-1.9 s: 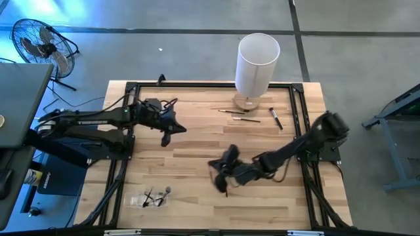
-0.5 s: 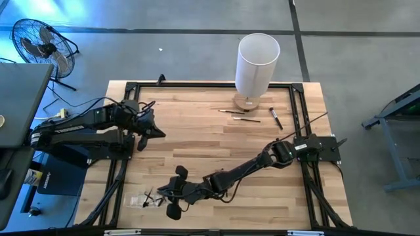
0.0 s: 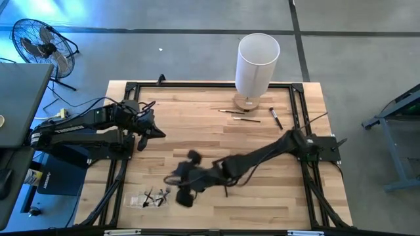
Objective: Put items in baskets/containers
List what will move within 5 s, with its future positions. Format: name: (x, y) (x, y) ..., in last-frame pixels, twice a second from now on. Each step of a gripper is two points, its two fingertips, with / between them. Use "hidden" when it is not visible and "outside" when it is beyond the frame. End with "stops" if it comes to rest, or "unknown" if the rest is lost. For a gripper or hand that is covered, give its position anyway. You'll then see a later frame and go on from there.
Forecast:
robot's left gripper: (165, 136)/(165, 136) (166, 136)/(166, 136) (169, 133)/(169, 133) (186, 128)/(186, 128) (209, 122)/(210, 125) (217, 106)/(220, 113) (218, 102)/(221, 108) (221, 112)/(224, 118) (213, 128)/(216, 134) (192, 141)/(195, 148) (185, 145)/(185, 146)
robot's right gripper: (172, 180)/(174, 174) (218, 175)/(218, 175) (238, 153)/(239, 153) (244, 138)/(244, 138) (244, 138)/(244, 138) (244, 137)/(244, 137) (244, 138)/(244, 138) (244, 136)/(244, 136) (245, 138)/(245, 138) (237, 142)/(237, 142) (216, 147)/(216, 147)

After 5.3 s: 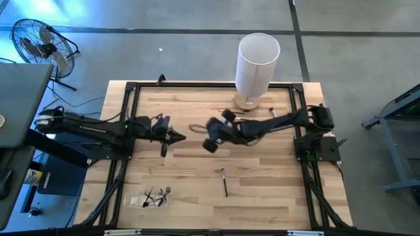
thin black makeup brush: (232, 111) hidden hidden hidden hidden (224, 131) (223, 137) (222, 143) (222, 145) stops
white-tipped makeup brush: (246, 119) (246, 119) (246, 119) (247, 123) (249, 130) (251, 136) stops
robot's right gripper: (208, 126)/(208, 125) (209, 112)/(212, 109) (214, 111)/(218, 109) (221, 120)/(225, 118) (220, 129)/(222, 128) (218, 129)/(220, 128) (212, 127)/(215, 124) (208, 141)/(209, 137) (208, 147)/(208, 142) (208, 148)/(208, 144) (204, 150)/(204, 146)

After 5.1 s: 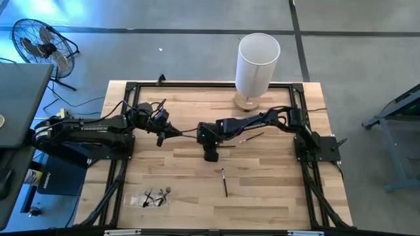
thin black makeup brush: (222, 147) (222, 147) (222, 147) (222, 147) (220, 147) hidden hidden hidden (186, 178) (185, 174) (186, 169)
robot's right gripper: (205, 152)/(205, 148) (209, 148)/(209, 144) (209, 146)/(209, 143) (212, 146)/(212, 142) (210, 147)/(210, 147) (205, 151)/(205, 151) (209, 162)/(209, 162) (196, 165)/(196, 165) (182, 163)/(182, 163) (172, 168)/(172, 167) (193, 170)/(193, 170)

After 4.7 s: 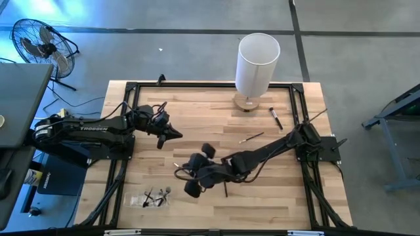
black and silver makeup brush: (224, 183) (224, 183) (224, 183) (224, 183) (224, 183) (228, 182) (224, 187) hidden (181, 178) (173, 174) (163, 184)
thin black makeup brush: (184, 171) (188, 167) (191, 164) (194, 160) (198, 156) (201, 153) (205, 149) (208, 146) (213, 144) (217, 141) (222, 138)
robot's right gripper: (185, 166)/(185, 166) (204, 168)/(204, 168) (228, 163)/(228, 163) (223, 168)/(227, 164) (222, 171)/(226, 169) (222, 170)/(222, 170) (214, 179)/(214, 179) (183, 177)/(183, 177) (174, 166)/(174, 166) (161, 166)/(161, 166) (144, 182)/(144, 182)

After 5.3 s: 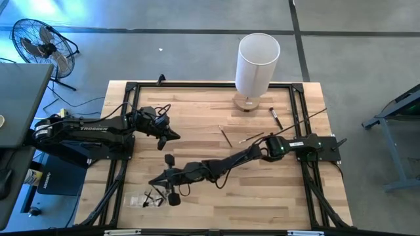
thin black makeup brush: (225, 136) (230, 134) (234, 132) (235, 132) (235, 132) (235, 132) (235, 132) (235, 132) (235, 132) (236, 133) (238, 135)
robot's left gripper: (180, 138)/(180, 138) (180, 138)/(180, 138) (180, 138)/(180, 138) (182, 136)/(182, 136) (200, 125)/(200, 125) (226, 116)/(227, 116) (215, 115)/(219, 118) (200, 123)/(203, 125) (184, 125)/(186, 128) stops
robot's right gripper: (150, 184)/(150, 184) (151, 185)/(151, 182) (175, 168)/(177, 163) (221, 169)/(221, 169) (257, 154)/(257, 154) (262, 148)/(262, 148) (252, 137)/(252, 137) (237, 127)/(237, 127) (227, 124)/(230, 122) (228, 120)/(232, 118) (231, 122)/(233, 121)

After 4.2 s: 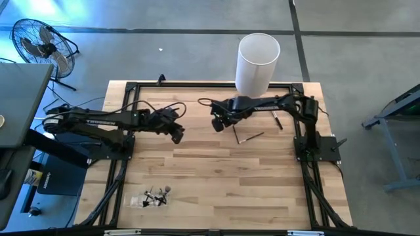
thin black makeup brush: (235, 132) (237, 134) (238, 135) (237, 134) (224, 122) (211, 111) (212, 111) (212, 112) (211, 111) (193, 113) (161, 132)
robot's left gripper: (182, 127)/(184, 129) (183, 128)/(185, 130) (184, 128)/(186, 130) (187, 127)/(189, 129) (200, 114)/(201, 118) (210, 108)/(211, 112) (214, 104)/(215, 108) (214, 103)/(215, 106) (215, 107)/(215, 107) (199, 111)/(199, 112) (165, 127)/(165, 127)
robot's right gripper: (228, 122)/(232, 120) (229, 121)/(232, 119) (232, 122)/(233, 122) (230, 123)/(230, 123) (215, 99)/(215, 99) (209, 97)/(209, 97) (209, 98)/(209, 98) (209, 99)/(209, 99) (209, 100)/(209, 99) (218, 113)/(222, 108) (222, 130)/(225, 126)

